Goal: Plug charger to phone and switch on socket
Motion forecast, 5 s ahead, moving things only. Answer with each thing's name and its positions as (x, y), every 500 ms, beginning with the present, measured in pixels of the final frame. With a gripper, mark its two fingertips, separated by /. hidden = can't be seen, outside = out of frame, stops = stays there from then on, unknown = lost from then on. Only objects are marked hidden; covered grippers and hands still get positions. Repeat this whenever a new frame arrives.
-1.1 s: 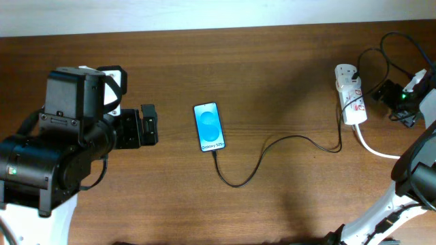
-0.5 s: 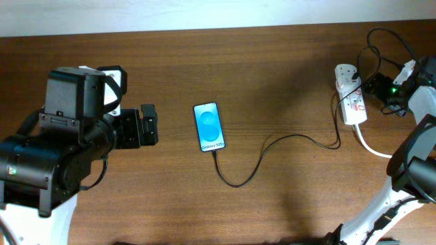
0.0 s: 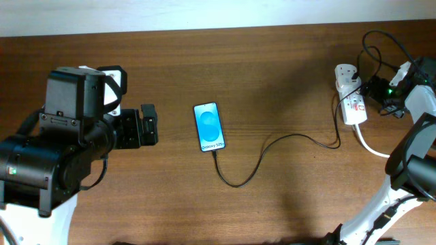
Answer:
robot's right gripper: (365, 83)/(389, 99) (363, 85)/(387, 100) (361, 86)/(384, 102) (364, 88)/(386, 106) (418, 60)/outside (356, 66)/(400, 66) (330, 142)/(372, 139) (319, 139)/(360, 127) (294, 143)/(333, 123) (294, 150)/(330, 138) (292, 153)/(326, 142)

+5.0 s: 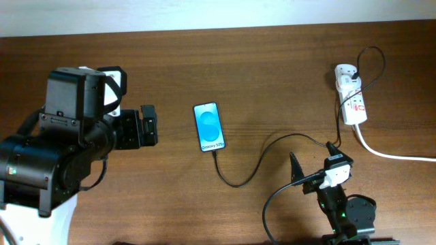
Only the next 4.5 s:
robot's left gripper: (110, 121)/(155, 118) (110, 121)/(155, 118) (88, 137)/(133, 129) (89, 128)/(135, 130) (104, 145)/(146, 147) (115, 154)/(153, 157) stops

